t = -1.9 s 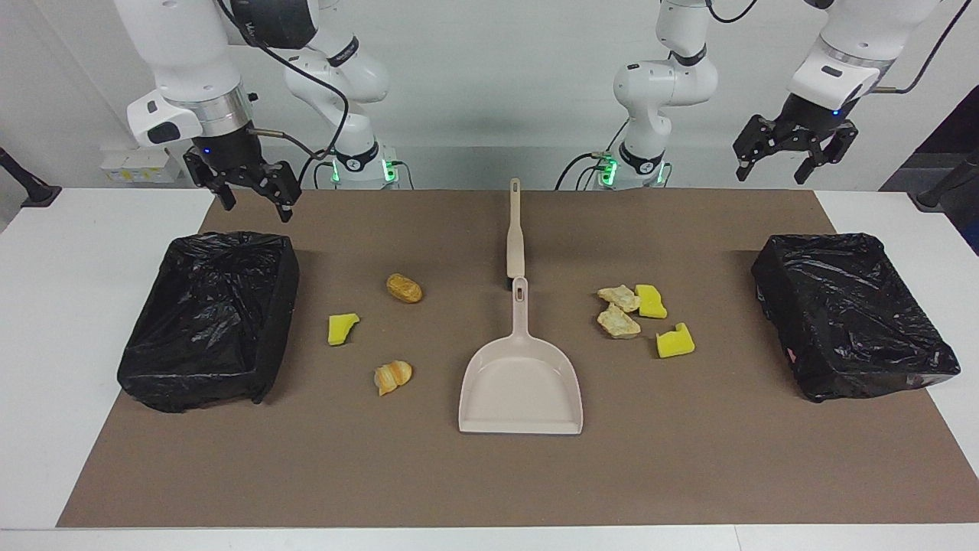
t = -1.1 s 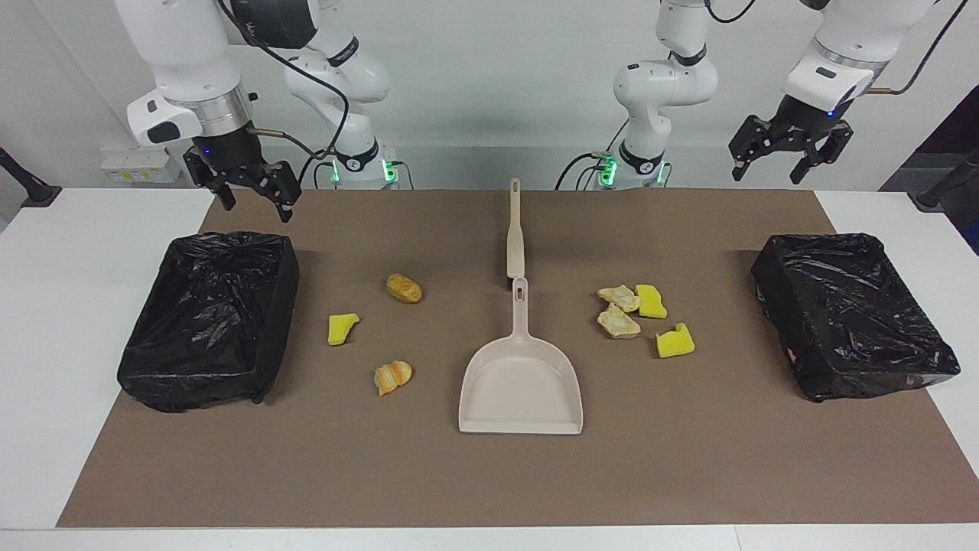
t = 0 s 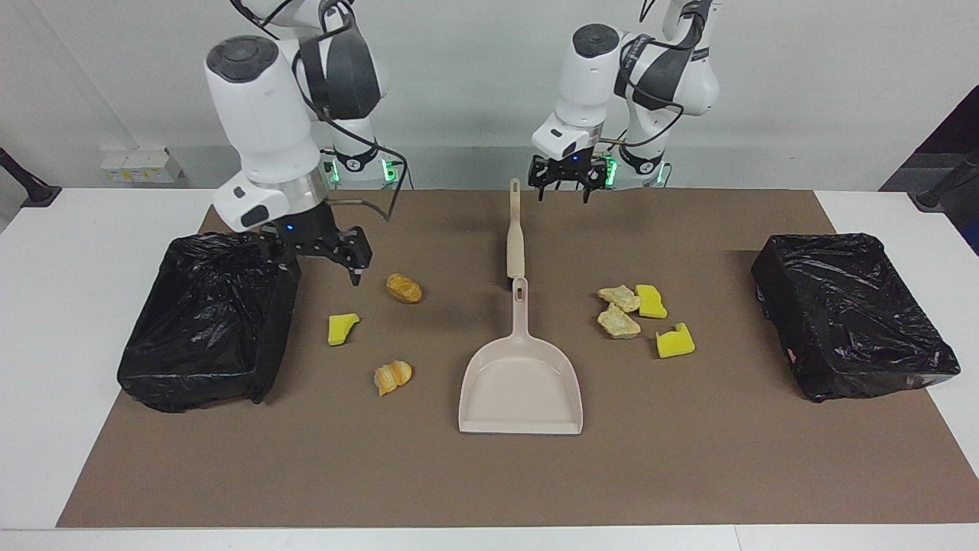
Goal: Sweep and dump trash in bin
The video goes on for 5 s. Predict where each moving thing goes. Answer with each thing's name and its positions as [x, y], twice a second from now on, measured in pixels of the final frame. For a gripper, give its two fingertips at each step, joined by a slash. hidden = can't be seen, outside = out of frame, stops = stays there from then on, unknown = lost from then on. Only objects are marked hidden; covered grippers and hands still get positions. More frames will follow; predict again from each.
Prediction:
beige dustpan: [520, 376] [520, 376] [520, 376] [520, 376] [522, 377] [524, 378] [539, 371] [539, 362] [508, 354] [499, 346] [505, 341]
beige hand brush: [516, 239] [516, 239] hidden hidden hidden [595, 197] [668, 215] [718, 252] [709, 295] [674, 298] [616, 296]
yellow sponge piece: [650, 302] [650, 302] [650, 302] [650, 302] [650, 302] [650, 302] [650, 302] [650, 302] [650, 302] [646, 301] [597, 291]
yellow sponge piece: [675, 341] [675, 341] [675, 341] [675, 341] [675, 341] [675, 341] [675, 341] [675, 341] [675, 341] [655, 341] [596, 335]
pale bread piece: [618, 297] [618, 297] [618, 297] [618, 297] [618, 297] [618, 297] [618, 297] [618, 297] [618, 297] [614, 296] [573, 287]
pale bread piece: [618, 321] [618, 321] [618, 321] [618, 321] [618, 321] [618, 321] [618, 321] [618, 321] [618, 321] [615, 320] [586, 310]
robot's left gripper: [532, 200]/[572, 202] [497, 216]/[533, 218] [507, 220]/[525, 221] [524, 210]/[534, 210] [548, 184]/[557, 185] [604, 159]/[615, 160] [669, 200]/[680, 198] [705, 246]/[715, 243] [683, 270]/[694, 268] [657, 272]/[668, 271] [599, 268]/[609, 268]
robot's right gripper: [320, 291]/[375, 294] [437, 326]/[488, 329] [494, 323]/[541, 325] [501, 325]/[546, 327] [508, 329]/[536, 330] [515, 329]/[530, 329] [512, 317]/[526, 313] [480, 328]/[489, 317] [455, 339]/[458, 326] [451, 340]/[450, 327] [458, 342]/[456, 329]

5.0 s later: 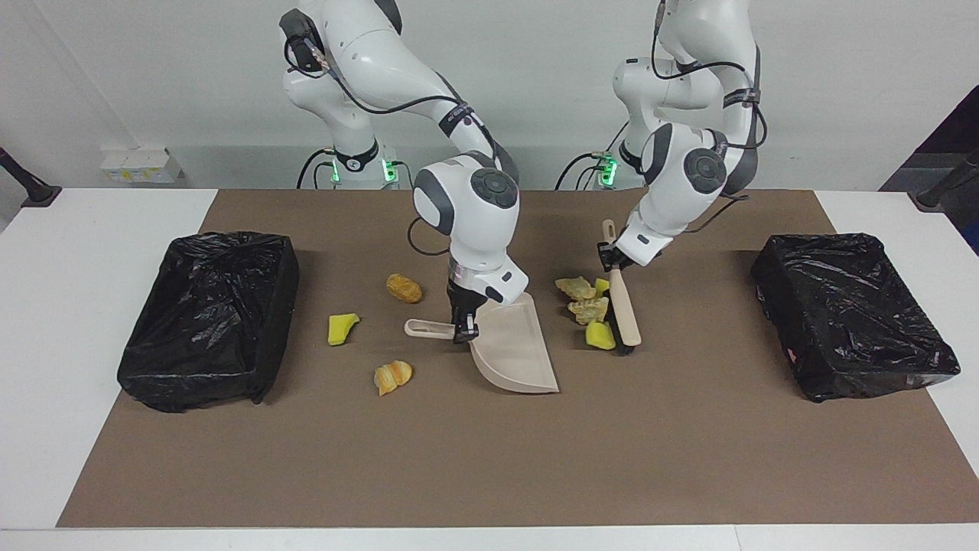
beige hand brush: [620, 297] [572, 288] [557, 289] [617, 295] [607, 286] [587, 274] [546, 267] [546, 285] [571, 284] [565, 268] [545, 265]
yellow sponge piece: [601, 291] [553, 288] [539, 294] [543, 301] [542, 302] [541, 302] [531, 302] [524, 315] stops
yellow sponge piece: [600, 335] [557, 332] [545, 335] [567, 347] [568, 347] [568, 347] [568, 347] [570, 359] [589, 370] stops
pale bread piece: [577, 288] [534, 283] [529, 285] [529, 283] [529, 282] [529, 282] [523, 282] [520, 295] [527, 299] [529, 301] [523, 308]
pale bread piece: [589, 309] [551, 315] [532, 327] [522, 329] [521, 328] [520, 328] [513, 330] [493, 332] stops
robot's left gripper: [605, 269]/[615, 269] [559, 261]/[569, 262] [542, 266]/[552, 266] [602, 264]/[611, 263] [596, 260]/[606, 259] [555, 241]/[564, 240] [529, 247]/[538, 246] [542, 266]/[552, 264] [572, 237]/[581, 235] [540, 234]/[549, 233] [528, 239]/[538, 239]

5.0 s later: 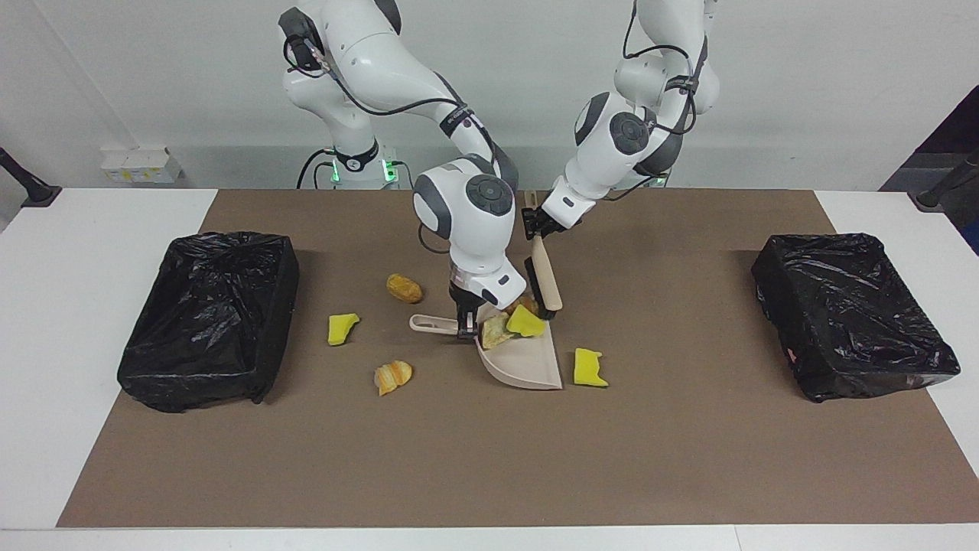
beige dustpan: [511, 340] [511, 340] [506, 341] [506, 341] [506, 341] [506, 341] [508, 344] [509, 348] [498, 353] [450, 350] [350, 332]
beige hand brush: [541, 265] [589, 272] [634, 324] [625, 335] [587, 324] [546, 300] [550, 294] [575, 276] [594, 256] [594, 250] [567, 236]
yellow sponge piece: [525, 321] [525, 321] [522, 323] [522, 323] [517, 318] [503, 312] [500, 314] [502, 317] [492, 322] [438, 318] [345, 297]
yellow sponge piece: [589, 367] [589, 367] [589, 367] [589, 367] [562, 347] [525, 321] [526, 318] [539, 325] [540, 336] [492, 334] [389, 319]
pale bread piece: [523, 308] [525, 309] [522, 311] [522, 311] [520, 308] [514, 306] [512, 310] [517, 315] [510, 320] [461, 316] [373, 296]
pale bread piece: [494, 331] [496, 331] [491, 334] [492, 333] [491, 331] [489, 333] [490, 338] [493, 345] [481, 352] [429, 350] [334, 331]
robot's left gripper: [528, 238]/[538, 238] [581, 245]/[592, 245] [624, 302]/[636, 303] [615, 308]/[627, 310] [579, 289]/[589, 291] [543, 265]/[554, 267] [556, 256]/[567, 259] [588, 225]/[599, 227] [589, 219]/[600, 221] [587, 215]/[599, 215] [553, 206]/[564, 206]
robot's right gripper: [462, 338]/[461, 325] [462, 338]/[461, 325] [457, 338]/[457, 326] [457, 338]/[457, 325] [458, 338]/[458, 325] [459, 339]/[459, 326] [460, 346]/[460, 334] [460, 349]/[459, 336] [449, 360]/[449, 347] [389, 356]/[390, 342] [262, 330]/[268, 316]

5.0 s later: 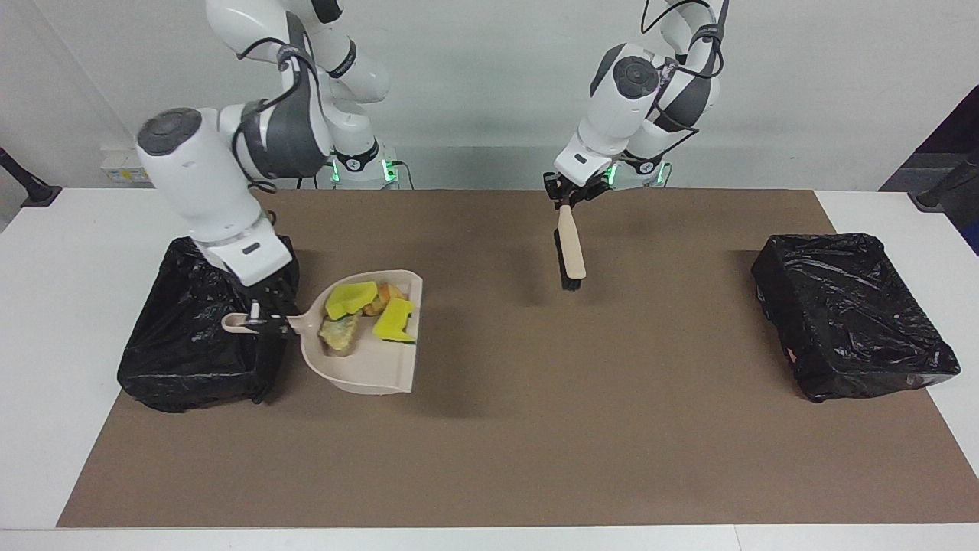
beige dustpan: [355, 334] [291, 317] [173, 273] [173, 299] [161, 306] [146, 295] [161, 286] [275, 326] [362, 370] [412, 387] [489, 381]
beige hand brush: [568, 236] [555, 234] [536, 245] stops
yellow sponge piece: [350, 298] [288, 283] [170, 245] [185, 269] [206, 283] [245, 295] [252, 297] stops
yellow sponge piece: [395, 320] [326, 306] [191, 270] [200, 298] [216, 315] [226, 326] stops
pale bread piece: [378, 297] [325, 282] [211, 244] [221, 271] [232, 283] [249, 273] [260, 270] stops
pale bread piece: [340, 332] [277, 317] [154, 276] [161, 295] [179, 309] [207, 317] stops
robot's left gripper: [556, 207]/[566, 207] [532, 214]/[542, 214] [520, 224]/[530, 224] [518, 227]/[530, 226] [512, 231]/[547, 227] [573, 265]/[610, 259] [645, 247]/[688, 247] [710, 221]/[757, 224] [747, 182]/[798, 183] stops
robot's right gripper: [277, 333]/[282, 318] [135, 295]/[143, 282] [81, 270]/[88, 258] [103, 286]/[110, 273] [92, 284]/[99, 270] [71, 259]/[76, 243] [82, 252]/[90, 237] [211, 284]/[224, 274] [342, 328]/[359, 321] [446, 320]/[463, 319] [514, 338]/[530, 338]

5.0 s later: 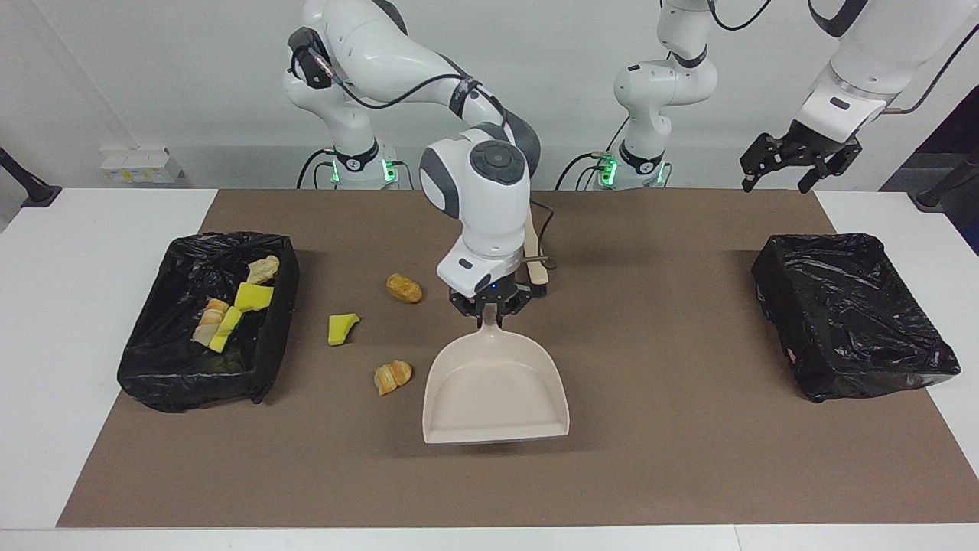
beige dustpan: [494, 381] [528, 381] [552, 381] stops
robot's left gripper: [748, 188]/[800, 189] [746, 198]/[800, 200] [747, 199]/[801, 201] [789, 184]/[841, 181] [787, 183]/[840, 180] [789, 183]/[841, 179] [789, 183]/[841, 179] [766, 182]/[820, 182] [716, 196]/[771, 198] [615, 269]/[665, 273] [545, 311]/[591, 316]
robot's right gripper: [517, 338]/[532, 338] [537, 331]/[552, 330] [535, 332]/[553, 332] [524, 319]/[559, 318] [513, 246]/[552, 245] [506, 214]/[541, 212] [503, 209]/[534, 207] [503, 214]/[531, 211] [510, 215]/[533, 212] [519, 215]/[529, 214] [514, 211]/[524, 210]

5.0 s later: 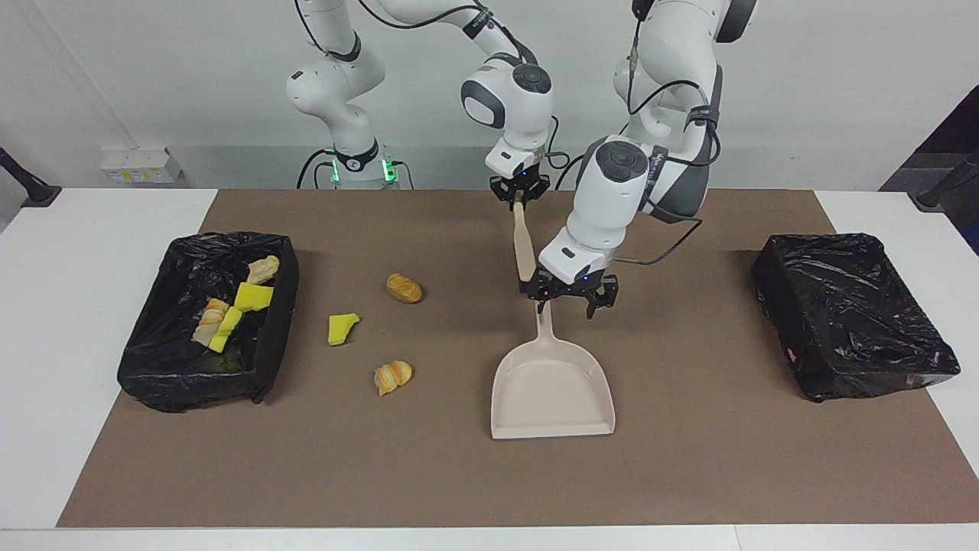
beige dustpan: [551, 381] [551, 381] [550, 380] [544, 378] [539, 366] [563, 335] [555, 325] [531, 321] stops
beige hand brush: [523, 239] [502, 240] [437, 240] [400, 243] [405, 255] [424, 278] [410, 285] [350, 286] [320, 281] [325, 295] [381, 327]
yellow sponge piece: [341, 328] [341, 328] [341, 328] [341, 328] [341, 328] [341, 328] [341, 328] [341, 328] [341, 328] [346, 330] [401, 357]
brown bread roll: [404, 288] [404, 288] [404, 288] [404, 288] [405, 291] [428, 316] [439, 327] stops
striped croissant piece: [393, 376] [393, 376] [393, 376] [393, 376] [393, 376] [393, 376] [393, 376] [393, 376] [393, 376] [396, 377] [429, 380]
robot's left gripper: [543, 311]/[589, 315] [529, 305]/[571, 308] [527, 306]/[564, 309] [541, 310]/[555, 312] [581, 301]/[593, 310] [637, 286]/[645, 298] [609, 283]/[617, 295] [586, 276]/[594, 287] stops
robot's right gripper: [512, 210]/[522, 209] [467, 204]/[478, 206] [431, 199]/[440, 203] [413, 205]/[422, 211] [432, 225]/[441, 230] [453, 248]/[462, 253] [428, 244]/[438, 249] [374, 241]/[384, 246] [339, 239]/[350, 243] [342, 259]/[353, 262] [380, 292]/[391, 293]

